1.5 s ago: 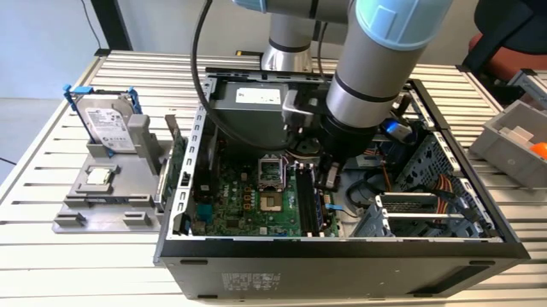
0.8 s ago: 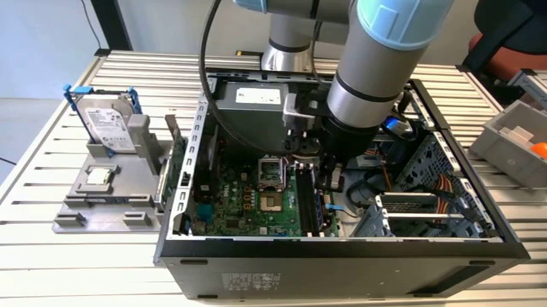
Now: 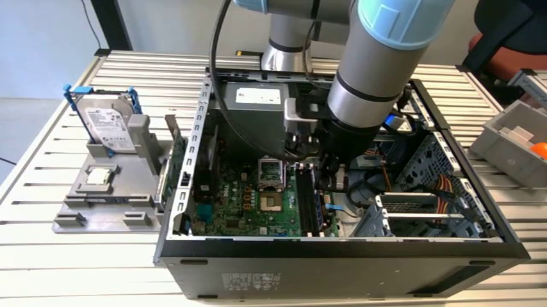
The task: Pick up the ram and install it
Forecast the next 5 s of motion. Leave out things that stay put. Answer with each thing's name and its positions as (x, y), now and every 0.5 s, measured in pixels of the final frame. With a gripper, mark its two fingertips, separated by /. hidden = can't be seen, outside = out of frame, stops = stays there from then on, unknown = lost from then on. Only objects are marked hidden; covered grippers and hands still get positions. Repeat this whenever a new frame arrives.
gripper: (320, 186)/(320, 186) (320, 187)/(320, 187) (320, 189)/(320, 189) (319, 193)/(319, 193) (319, 193)/(319, 193) (319, 194)/(319, 194) (318, 197)/(318, 197) (318, 197)/(318, 197) (319, 194)/(319, 194) (322, 186)/(322, 186) (325, 179)/(325, 179)

